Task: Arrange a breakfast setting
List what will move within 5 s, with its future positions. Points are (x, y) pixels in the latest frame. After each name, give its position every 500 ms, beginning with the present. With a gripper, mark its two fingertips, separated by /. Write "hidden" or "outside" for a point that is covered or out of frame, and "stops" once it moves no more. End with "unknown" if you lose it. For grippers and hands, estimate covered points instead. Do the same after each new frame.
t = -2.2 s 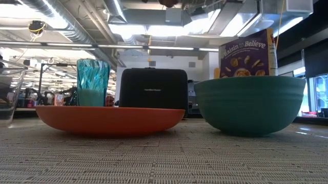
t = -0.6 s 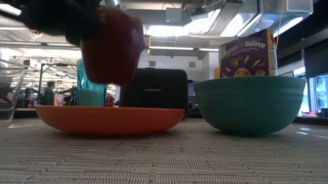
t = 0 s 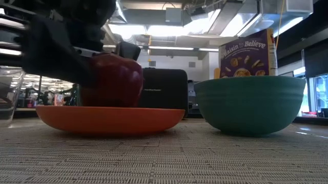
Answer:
red apple: (111, 86) (108, 87) (105, 89) (101, 90) stops
translucent blue cup: (92, 90) (92, 90) (92, 90) (92, 90) (92, 90) (92, 90) (92, 90) (92, 90) (94, 89) (112, 81) (133, 75)
robot's left gripper: (143, 84)/(99, 82) (139, 89)/(98, 83) (141, 88)/(89, 76) (142, 30)/(111, 3) (154, 15)/outside (150, 23)/(156, 5) (102, 45)/(110, 37) (94, 70)/(98, 68) (96, 78)/(96, 77) (107, 67)/(107, 66) (131, 66)/(131, 65)
robot's right gripper: outside outside outside outside (213, 35)/(223, 40) (212, 68)/(223, 72) (205, 53)/(215, 58) (202, 44)/(211, 50) (206, 44)/(215, 50) stops

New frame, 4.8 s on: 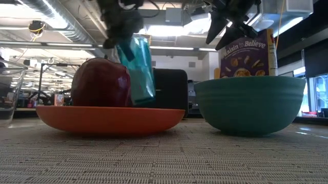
red apple: (101, 90) (100, 90) (91, 86) (88, 86) stops
orange plate: (110, 120) (108, 120) (94, 123) stops
translucent blue cup: (136, 71) (128, 82) (121, 78) (131, 85) stops
robot's left gripper: (131, 60)/(131, 60) (128, 66)/(128, 66) (123, 62)/(123, 62) (129, 65)/(130, 63) (135, 44)/(136, 43) (140, 35)/(144, 31) (139, 36)/(144, 31) (140, 36)/(144, 31) (141, 36)/(144, 31) (157, 25)/(161, 18) (175, 5)/outside
robot's right gripper: (207, 44)/(215, 50) (207, 42)/(216, 48) (207, 41)/(216, 47) (207, 41)/(215, 47) (206, 55)/(217, 60) (207, 71)/(218, 74) (207, 83)/(217, 86) (212, 84)/(213, 84) (211, 73)/(212, 73) (214, 39)/(215, 39) outside

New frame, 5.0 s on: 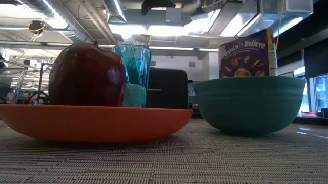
spoon with wooden handle: hidden hidden hidden (188, 18) (190, 14) (194, 11) (200, 7) (204, 6) (193, 21) (199, 17) (201, 15)
robot's left gripper: (175, 5)/outside outside outside (156, 25)/(156, 24) (158, 20)/(158, 20) (160, 17)/(160, 17) (162, 15)/(162, 14) (168, 10)/(169, 10) (159, 22)/(160, 22) (164, 19)/(164, 19) (166, 18)/(166, 18)
robot's right gripper: outside outside outside outside outside (181, 15)/(180, 15) (185, 20)/(185, 21) (185, 24)/(185, 24) stops

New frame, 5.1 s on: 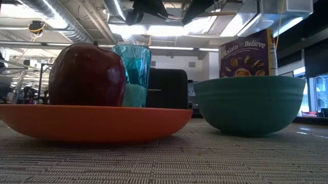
spoon with wooden handle: (201, 15) (205, 18) (222, 19) (245, 48) (269, 84) (292, 120) (298, 128) (298, 129) stops
robot's left gripper: (166, 19)/(166, 18) (168, 17)/(169, 15) (161, 16)/(165, 7) (156, 9)/(160, 1) (157, 8)/outside (154, 11)/(157, 3) (154, 11)/(157, 3) (154, 10)/(157, 2) (154, 10)/(158, 2) (155, 10)/(158, 2) outside
robot's right gripper: (185, 24)/(185, 24) (189, 27)/(189, 27) (202, 31)/(202, 32) (238, 42)/(239, 43) (274, 90)/(276, 91) (271, 116)/(275, 118) (270, 110)/(282, 117) outside outside outside (258, 9)/(258, 9)

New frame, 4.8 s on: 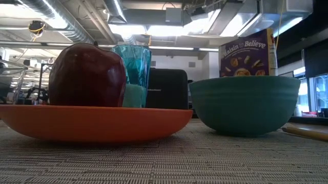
robot's left gripper: outside outside outside (134, 7)/(134, 6) (114, 16)/(114, 16) (90, 12)/(90, 11) (83, 26)/(83, 26) (81, 39)/(81, 39) (82, 45)/(82, 45) stops
robot's right gripper: (301, 37)/(301, 37) outside outside outside (258, 14)/(258, 14) (267, 21)/(267, 21) (269, 25)/(269, 25) (264, 37)/(264, 37) (260, 45)/(260, 45) stops

